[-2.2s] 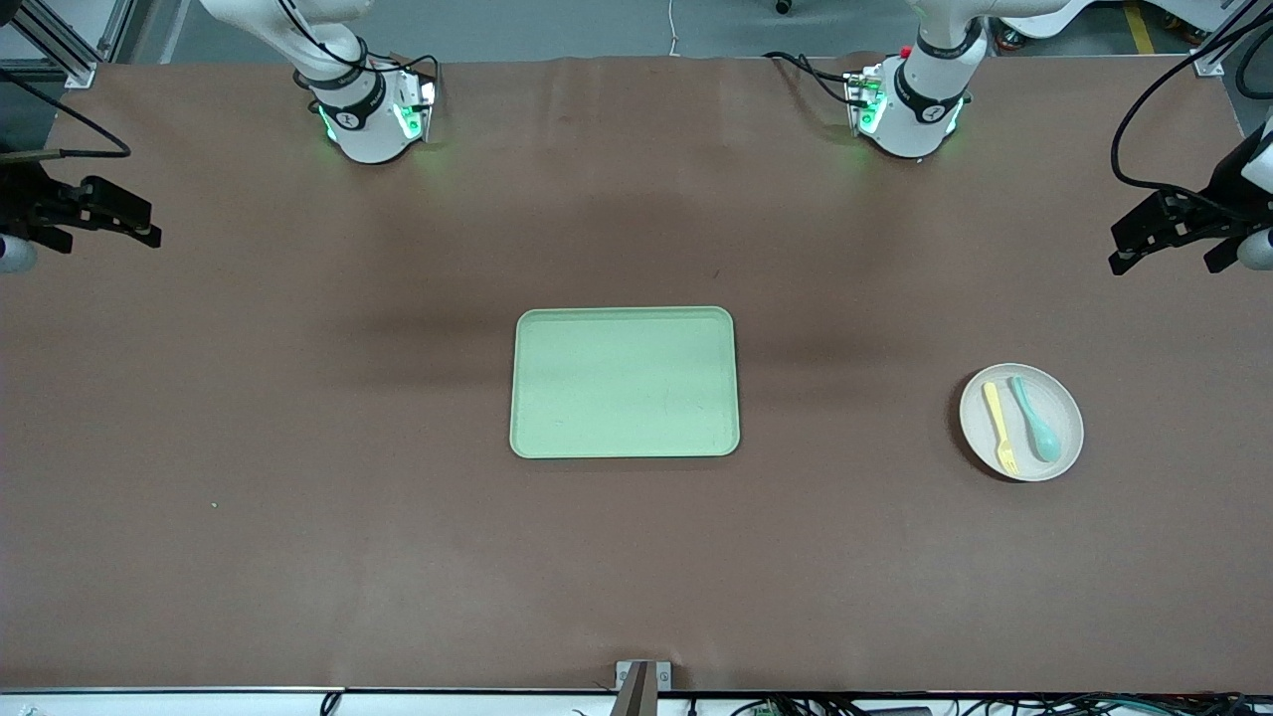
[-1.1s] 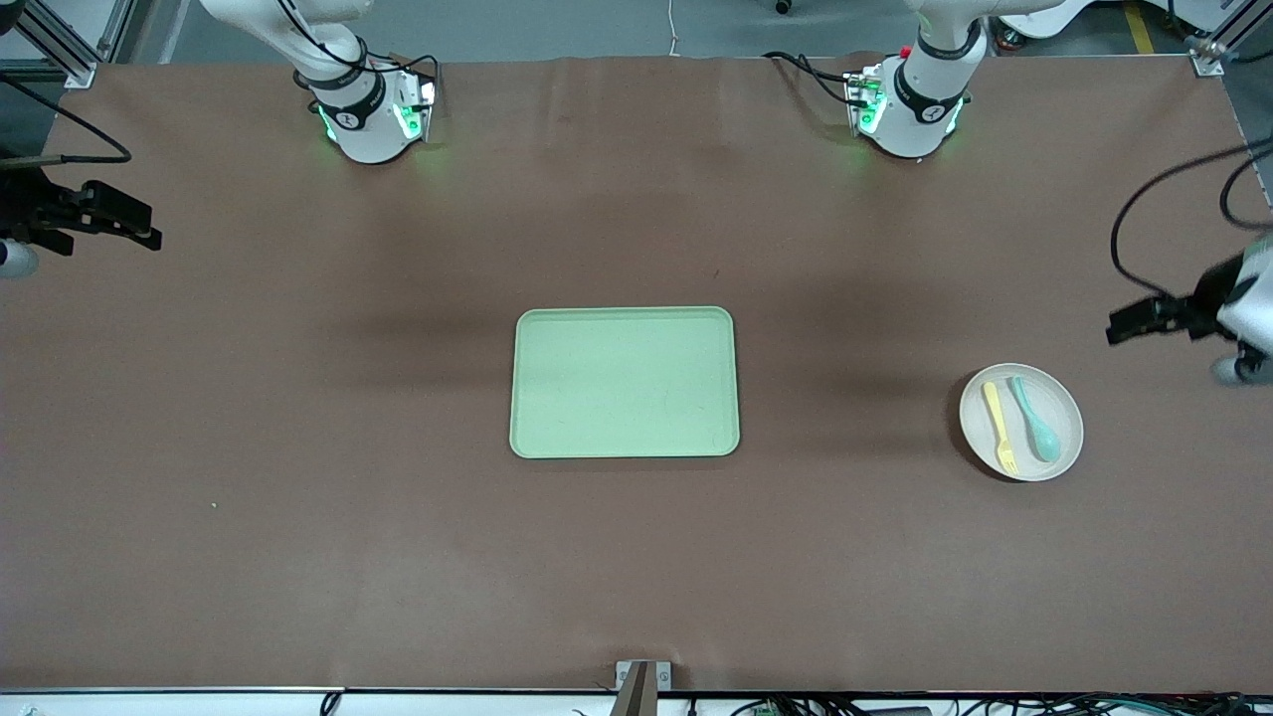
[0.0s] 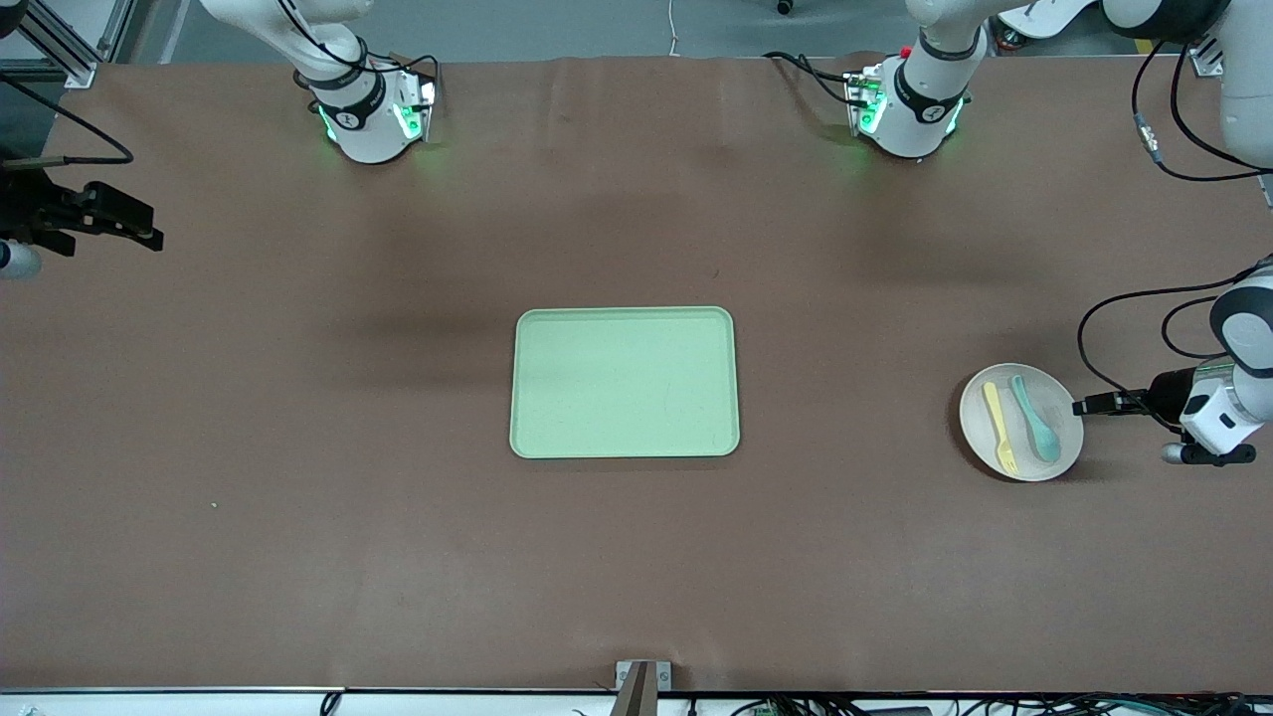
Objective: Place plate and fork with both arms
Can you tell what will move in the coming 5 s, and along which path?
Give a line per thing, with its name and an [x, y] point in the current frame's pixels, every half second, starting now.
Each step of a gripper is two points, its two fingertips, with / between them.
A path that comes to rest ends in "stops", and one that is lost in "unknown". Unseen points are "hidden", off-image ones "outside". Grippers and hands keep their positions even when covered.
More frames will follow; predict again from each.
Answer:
round beige plate: [1020, 422] [1020, 422] [1020, 422] [1017, 424] [1000, 434] [919, 441] [806, 417] [693, 393] [660, 385] stops
yellow fork: [1000, 428] [1000, 428] [1000, 428] [997, 430] [978, 440] [898, 443] [786, 420] [674, 397] [644, 389] stops
teal spoon: [1036, 420] [1036, 420] [1036, 420] [1034, 422] [1018, 436] [937, 445] [824, 420] [711, 396] [678, 387] stops
robot's left gripper: [1077, 411]/[1108, 411] [1071, 412]/[1091, 412] [1068, 415]/[1079, 414] [1069, 417]/[1071, 417] [1056, 432]/[1058, 432] [977, 448]/[979, 448] [820, 413]/[822, 413] [724, 390]/[726, 390] [711, 384]/[713, 384] [706, 379]/[708, 379] [703, 388]/[728, 392]
robot's right gripper: [76, 248]/[158, 243] [78, 249]/[160, 244] [80, 250]/[161, 245] [80, 251]/[161, 246] [80, 251]/[161, 246] [80, 256]/[161, 251] [91, 260]/[172, 254] [175, 292]/[248, 280] [375, 347]/[441, 337] [514, 369]/[572, 362] [590, 371]/[644, 367]

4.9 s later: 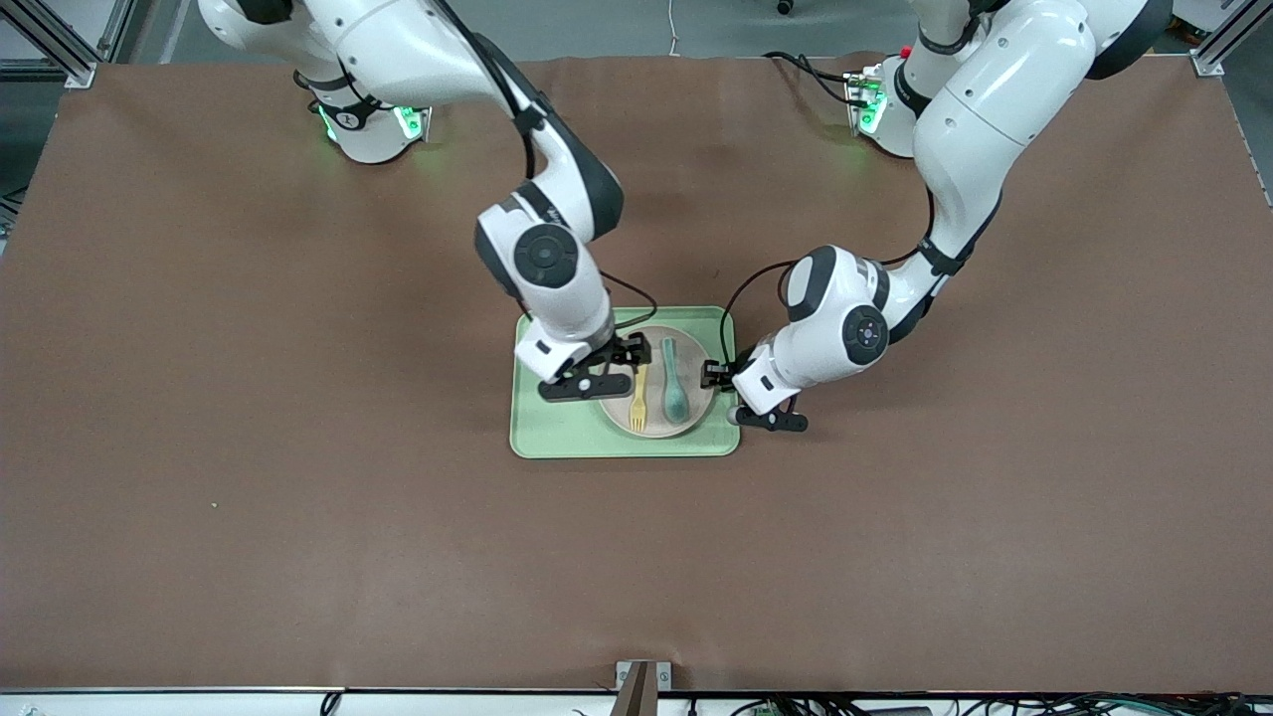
yellow fork: [639, 384] [639, 384] [639, 384] [639, 384] [636, 384] [635, 382] [617, 381] [549, 402] [557, 389] stops
robot's left gripper: [702, 382]/[719, 385] [779, 434]/[826, 436] [931, 441]/[982, 437] [1069, 357]/[1132, 348] [1120, 276]/[1198, 275] [1133, 301]/[1214, 300] [1141, 297]/[1224, 296] [1144, 296]/[1229, 296] [1144, 296]/[1229, 296] [1138, 295]/[1223, 296] [1132, 294]/[1218, 296]
robot's right gripper: [577, 373]/[632, 368] [613, 370]/[662, 366] [618, 368]/[663, 367] [619, 371]/[659, 372] [633, 371]/[645, 373] [633, 369]/[644, 371] [621, 361]/[632, 363] [546, 384]/[558, 386] [552, 374]/[564, 375] [540, 367]/[573, 370] [441, 352]/[498, 366]

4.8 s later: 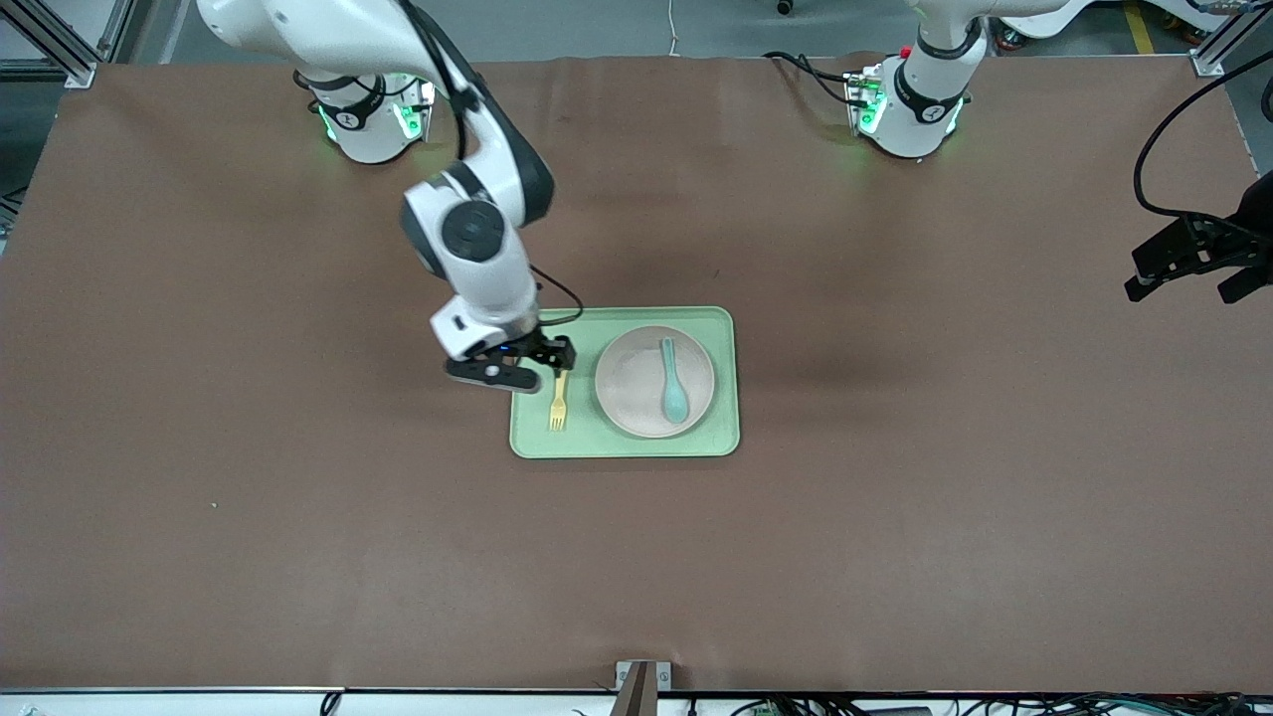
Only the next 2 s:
robot's right gripper: [504, 363]/[557, 372] [337, 317]/[399, 334] [154, 266]/[220, 274] [80, 257]/[154, 261] [74, 268]/[152, 270]

